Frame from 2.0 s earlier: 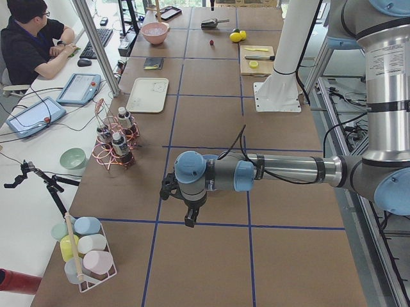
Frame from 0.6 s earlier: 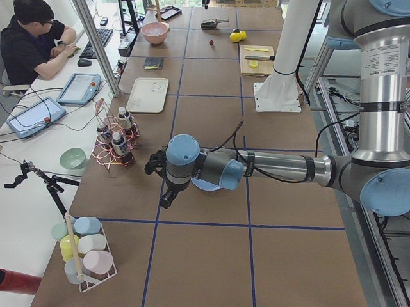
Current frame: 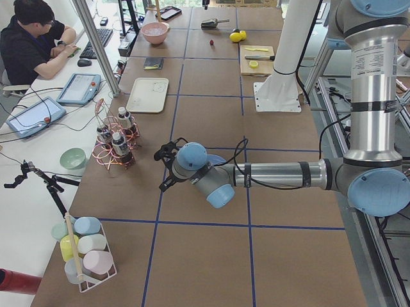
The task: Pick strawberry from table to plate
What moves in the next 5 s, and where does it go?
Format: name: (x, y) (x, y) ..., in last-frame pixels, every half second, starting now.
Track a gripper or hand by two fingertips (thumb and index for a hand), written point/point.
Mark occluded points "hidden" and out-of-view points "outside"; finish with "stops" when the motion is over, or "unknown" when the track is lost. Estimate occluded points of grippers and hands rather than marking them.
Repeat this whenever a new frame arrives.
blue plate: (210, 172) (210, 172) (210, 172) (210, 172) (210, 161) (207, 121) (209, 95) stops
left gripper: (161, 190)/(163, 187) (178, 198)/(180, 195) (190, 200)/(191, 196) (199, 200)/(199, 196) (199, 186)/(199, 182) (198, 145)/(198, 141) (203, 110)/(203, 107) (205, 107)/(205, 103) (203, 109)/(203, 105) (186, 119)/(187, 116) (168, 130)/(170, 127)
hand on the left: (73, 47)/(78, 47) (73, 47)/(78, 47) (73, 46)/(79, 47) (72, 43)/(77, 44) (53, 24)/(57, 23) (54, 24)/(58, 22) (53, 23)/(57, 19) (44, 17)/(44, 12) (37, 13)/(34, 8) (47, 24)/(46, 21) (56, 36)/(58, 34)

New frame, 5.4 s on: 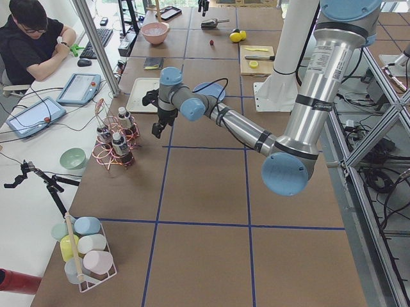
red strawberry: (211, 43) (211, 43) (211, 43) (211, 43) (211, 43) (211, 43) (211, 43) (207, 53) (203, 66) (205, 84) (206, 88)
left gripper: (155, 138)/(158, 135) (152, 185)/(155, 182) (156, 213)/(159, 211) stops
right gripper: (203, 17)/(204, 15) (204, 20)/(205, 18) (208, 27)/(209, 25) (211, 39)/(212, 37) (212, 44)/(212, 41) (211, 44)/(212, 42) (211, 45)/(211, 42) (207, 55)/(207, 52) (203, 67)/(203, 65) (204, 85)/(205, 82) (206, 90)/(207, 87)
hand on the left: (63, 45)/(67, 44) (64, 46)/(68, 46) (65, 47)/(69, 48) (69, 47)/(74, 47) (71, 47)/(76, 48) (72, 47)/(77, 48) (72, 47)/(77, 49) (72, 48)/(77, 50) (71, 48)/(76, 50) (69, 47)/(73, 48) (70, 47)/(74, 46)
hand on the right: (58, 48)/(56, 53) (55, 45)/(53, 51) (53, 37)/(50, 41) (70, 36)/(72, 37) (79, 38)/(81, 41) (80, 39)/(84, 41) (81, 40)/(86, 42) (76, 41)/(81, 43) (71, 42)/(75, 45) stops

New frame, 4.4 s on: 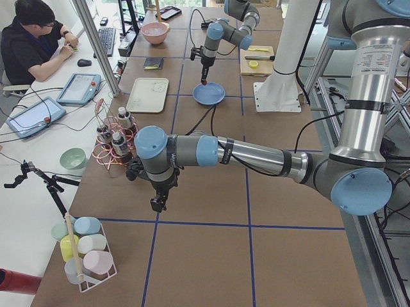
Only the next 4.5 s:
red strawberry: (204, 83) (206, 87) (208, 91) stops
left gripper: (156, 212)/(160, 209) (156, 212)/(160, 209) (156, 212)/(160, 209) (159, 215)/(162, 213) (164, 221)/(167, 218) (169, 226)/(171, 223) (172, 226)/(174, 223) (175, 226)/(177, 223) (175, 223)/(177, 220) (175, 221)/(177, 218)
right gripper: (204, 84)/(204, 81) (206, 88)/(206, 86) (208, 93)/(208, 90) (203, 86)/(204, 83) (196, 74)/(197, 71) (189, 61)/(190, 59) (191, 37)/(192, 34) (193, 12)/(193, 10) outside outside

